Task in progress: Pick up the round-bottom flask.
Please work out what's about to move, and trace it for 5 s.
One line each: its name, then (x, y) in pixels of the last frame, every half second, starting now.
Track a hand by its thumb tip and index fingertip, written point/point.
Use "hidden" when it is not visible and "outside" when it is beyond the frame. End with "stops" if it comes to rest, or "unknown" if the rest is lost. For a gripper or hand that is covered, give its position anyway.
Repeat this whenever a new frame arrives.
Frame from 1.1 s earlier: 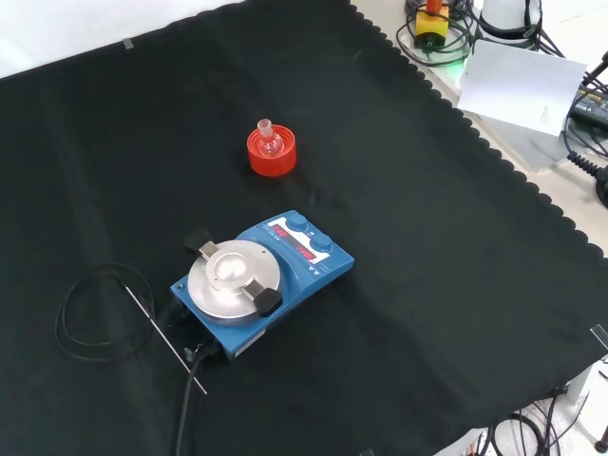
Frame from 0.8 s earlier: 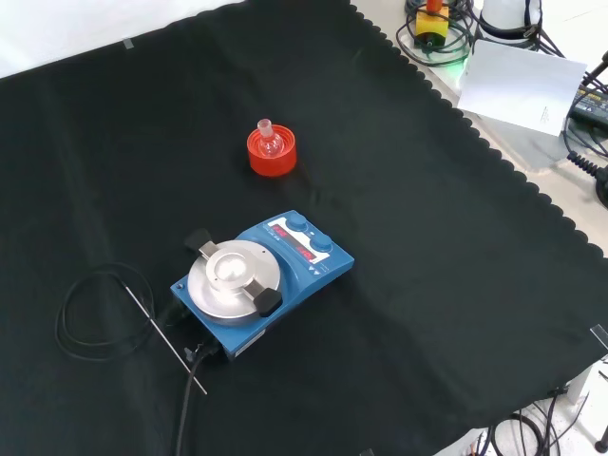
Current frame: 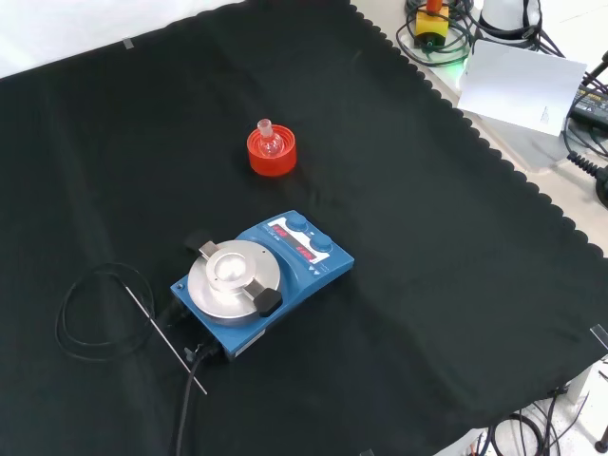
white five-fingered robot hand: outside outside outside (271, 74)/(227, 65) (276, 99)/(234, 94) (282, 117)/(242, 114) (280, 123)/(243, 120) (279, 129)/(243, 127) (277, 131)/(244, 129) stops

